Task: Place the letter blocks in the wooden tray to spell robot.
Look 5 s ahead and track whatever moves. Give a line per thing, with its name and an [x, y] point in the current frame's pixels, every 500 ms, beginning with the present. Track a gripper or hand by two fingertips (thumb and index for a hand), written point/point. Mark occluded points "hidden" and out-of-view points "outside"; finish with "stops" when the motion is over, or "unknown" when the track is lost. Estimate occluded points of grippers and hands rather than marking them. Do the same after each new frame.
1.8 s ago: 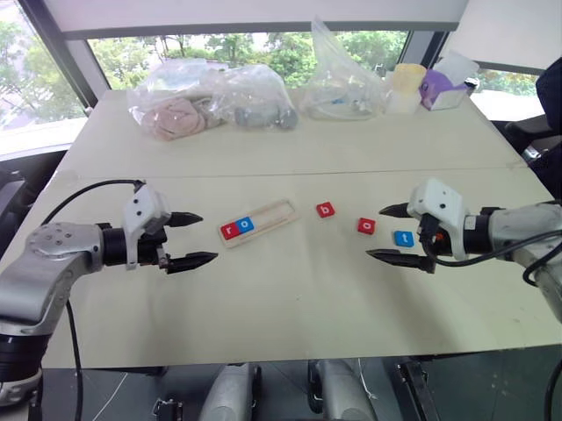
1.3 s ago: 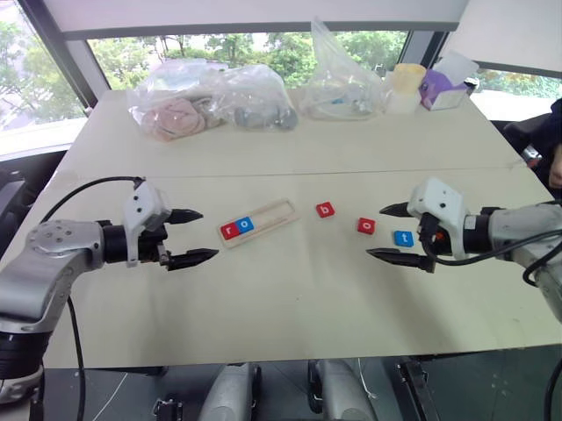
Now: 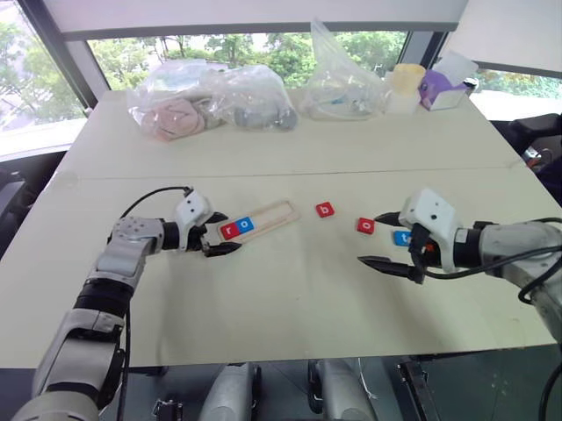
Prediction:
wooden tray: [258, 224] [259, 224] [266, 235] [274, 249] [298, 272] [305, 277] [304, 277] [302, 277] [302, 277] [298, 277] [294, 277]
red letter r block: [230, 231] [230, 231] [236, 241] [242, 253] [263, 270] [270, 273] [269, 273] [268, 274] [267, 276] [263, 277] [260, 277]
blue letter o block: [245, 225] [245, 225] [252, 235] [262, 247] [284, 269] [291, 273] [290, 273] [289, 273] [288, 273] [285, 274] [280, 274]
left gripper: [229, 218]/[242, 245] [231, 218]/[245, 245] [237, 228]/[248, 256] [244, 240]/[253, 269] [269, 256]/[271, 289] [276, 260]/[277, 293] [273, 260]/[275, 297] [260, 246]/[267, 285] [242, 225]/[256, 262] [230, 215]/[249, 252] [231, 220]/[251, 256]
right gripper: [373, 219]/[357, 257] [373, 220]/[357, 258] [372, 219]/[356, 257] [370, 218]/[355, 256] [372, 219]/[357, 257] [375, 220]/[359, 258] [375, 220]/[360, 258] [366, 212]/[347, 245] [352, 200]/[327, 223] [339, 194]/[311, 210] [329, 199]/[308, 211]
bystander's hand: outside outside outside [528, 151]/[551, 175] [524, 155]/[543, 158] [530, 154]/[545, 173] [541, 158]/[552, 181] [543, 158]/[556, 179] [540, 151]/[555, 177] [528, 144]/[542, 170] [524, 140]/[535, 165]

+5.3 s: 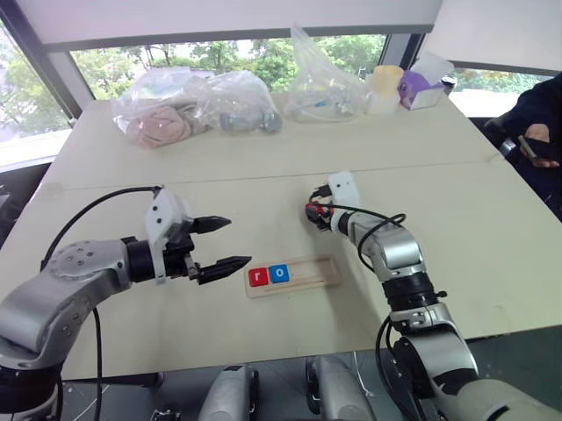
blue letter o block: [278, 274] [279, 274] [281, 274] [283, 274] [284, 274] [286, 274] stops
red letter b block: [313, 209] [337, 222] [357, 244] [377, 265] [378, 266] [380, 267] [383, 269] [385, 269] [385, 270] [348, 253] [318, 263]
left gripper: [232, 221]/[252, 258] [237, 222]/[255, 259] [244, 223]/[259, 260] [251, 224]/[263, 261] [247, 226]/[260, 263] [242, 227]/[257, 265] [238, 228]/[254, 266] [236, 230]/[253, 267] [235, 230]/[252, 267] [237, 230]/[254, 268] [234, 234]/[252, 272]
right gripper: [322, 203]/[306, 211] [346, 216]/[328, 225] [366, 238]/[348, 246] [386, 260]/[368, 267] [381, 258]/[368, 274] [373, 257]/[370, 285] [369, 256]/[373, 293] [376, 253]/[381, 289] [385, 259]/[387, 281] [352, 243]/[353, 263] [321, 252]/[322, 273]

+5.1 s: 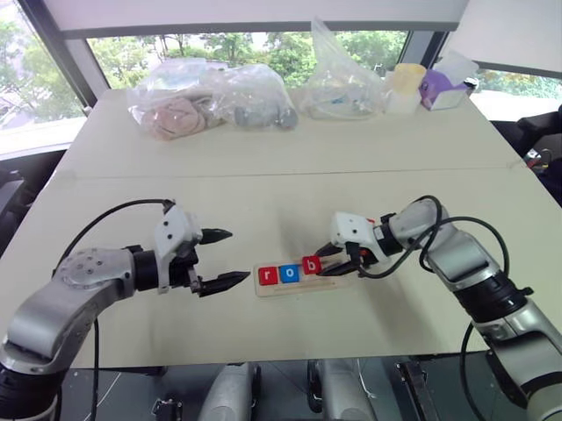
left gripper: [234, 234]/[251, 273] [232, 236]/[250, 274] [232, 234]/[250, 273] [232, 234]/[250, 273] [233, 233]/[252, 272] [235, 232]/[253, 271] [236, 231]/[254, 269] [237, 231]/[256, 268] [237, 230]/[256, 268] [244, 229]/[262, 266] [259, 226]/[274, 265]
right gripper: [314, 254]/[316, 275] [313, 260]/[316, 280] [311, 256]/[313, 280] [306, 232]/[310, 272] [303, 240]/[306, 280] [299, 245]/[302, 284] [299, 244]/[301, 282] [307, 236]/[307, 274] [325, 207]/[316, 242] [350, 190]/[327, 216] [380, 210]/[349, 216]

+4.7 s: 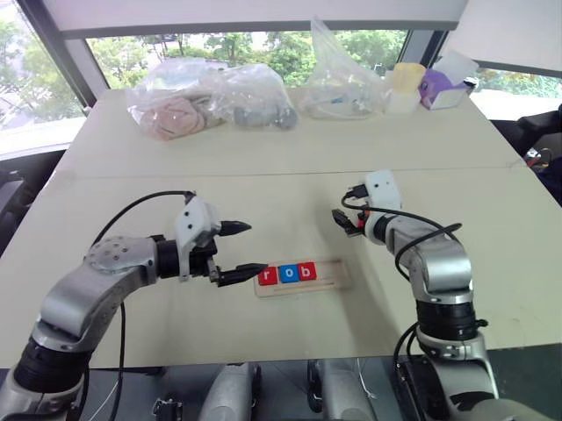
red letter o block: [365, 225] [364, 225] [362, 225] [363, 228] [373, 246] [382, 265] [390, 275] stops
left gripper: [252, 227]/[269, 265] [262, 226]/[276, 265] [263, 226]/[276, 265] [262, 228]/[276, 265] [267, 229]/[280, 268] [271, 231]/[283, 270] [270, 233]/[281, 273] [263, 236]/[274, 276] [243, 231]/[255, 269] stops
right gripper: [364, 193]/[332, 210] [383, 216]/[354, 218] [377, 216]/[350, 219] [373, 223]/[352, 226] [382, 240]/[360, 243] [392, 258]/[367, 261] [402, 259]/[378, 274] [404, 251]/[393, 289] [380, 254]/[390, 295] [387, 254]/[400, 294] [382, 259]/[393, 284]

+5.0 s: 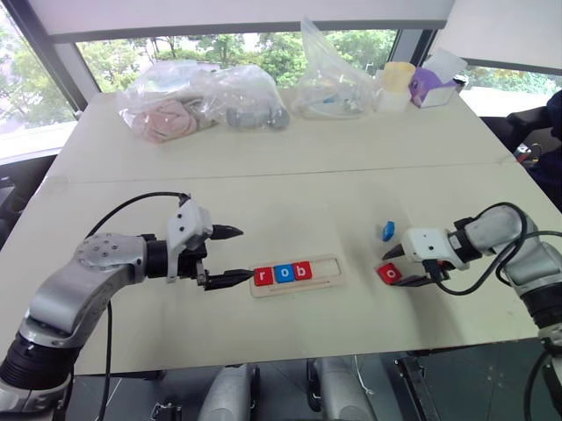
red letter o block: [390, 274] [364, 271] [338, 268] [323, 266] [326, 266] [326, 266] [326, 265] [324, 267] [323, 270] stops
right gripper: [382, 259]/[393, 284] [358, 258]/[366, 281] [333, 257]/[339, 277] [320, 256]/[324, 276] [323, 255]/[327, 276] [322, 255]/[327, 279] [318, 246]/[325, 284] [322, 222]/[320, 259] [329, 211]/[324, 248] [334, 224]/[329, 263] [332, 231]/[329, 270]

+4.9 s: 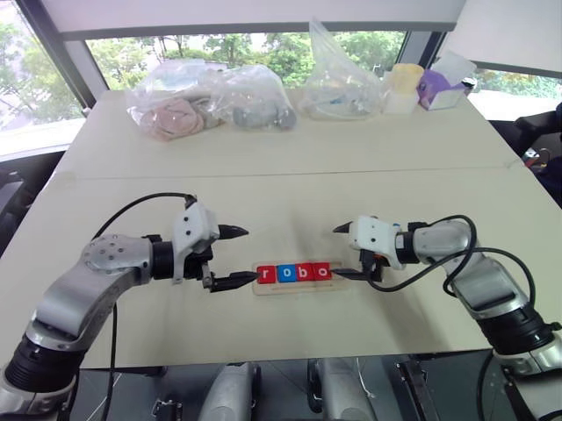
blue letter o block: [286, 273] [286, 273] [286, 273] [282, 273] [279, 273] stops
red letter b block: [304, 272] [304, 272] [304, 272] [300, 272] [298, 272] [296, 272] stops
red letter o block: [321, 271] [321, 271] [321, 271] [317, 272] [315, 272] [313, 272] stops
blue letter t block: [393, 232] hidden [393, 232] [393, 232] hidden [400, 236] [401, 237] [399, 236] [396, 234] [394, 235] [395, 255]
left gripper: [249, 232]/[260, 275] [249, 232]/[260, 275] [249, 232]/[260, 275] [249, 232]/[260, 275] [249, 234]/[261, 275] [261, 232]/[269, 275] [265, 234]/[273, 277] [270, 236]/[277, 279] stops
right gripper: [332, 232]/[329, 270] [334, 230]/[329, 269] [336, 232]/[330, 270] [331, 236]/[326, 274] [343, 223]/[338, 260] [407, 210]/[376, 231] [436, 191]/[401, 210] [429, 205]/[394, 220] [416, 229]/[380, 237] [407, 230]/[380, 236] [404, 249]/[380, 253]

